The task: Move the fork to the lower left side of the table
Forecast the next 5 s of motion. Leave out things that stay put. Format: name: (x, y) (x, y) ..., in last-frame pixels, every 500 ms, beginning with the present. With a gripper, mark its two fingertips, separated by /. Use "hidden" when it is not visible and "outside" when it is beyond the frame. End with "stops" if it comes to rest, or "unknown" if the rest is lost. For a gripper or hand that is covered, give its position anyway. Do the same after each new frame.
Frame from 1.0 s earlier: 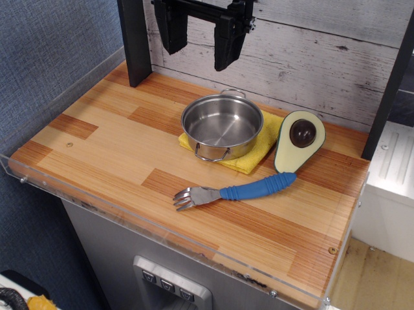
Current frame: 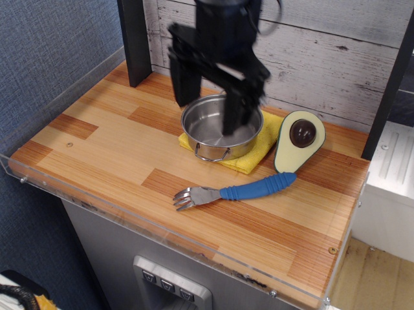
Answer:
blue-handled fork: (237, 192) (237, 192) (237, 192) (237, 192) (237, 192) (252, 194) (265, 172) (180, 117) (109, 109) (91, 112) (89, 112)
black robot gripper: (185, 105)/(230, 134) (208, 143)/(247, 175) (228, 172)/(261, 207) (236, 184)/(262, 216) (238, 186)/(257, 210) (256, 191)/(269, 203) (271, 170)/(283, 181) (186, 111)/(203, 117) (114, 102)/(131, 108) (94, 106)/(111, 112) (91, 106)/(106, 112)

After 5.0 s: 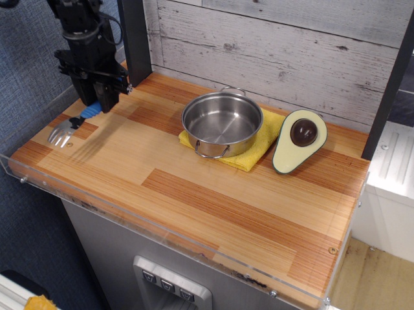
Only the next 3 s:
blue-handled fork: (89, 112) (97, 125) (105, 138) stops
black robot gripper: (91, 106)/(106, 112) (94, 118)/(112, 124) (98, 130)/(118, 136) (107, 108)/(144, 117) (130, 77)/(173, 89) (158, 73)/(198, 89) (160, 74)/(199, 90)

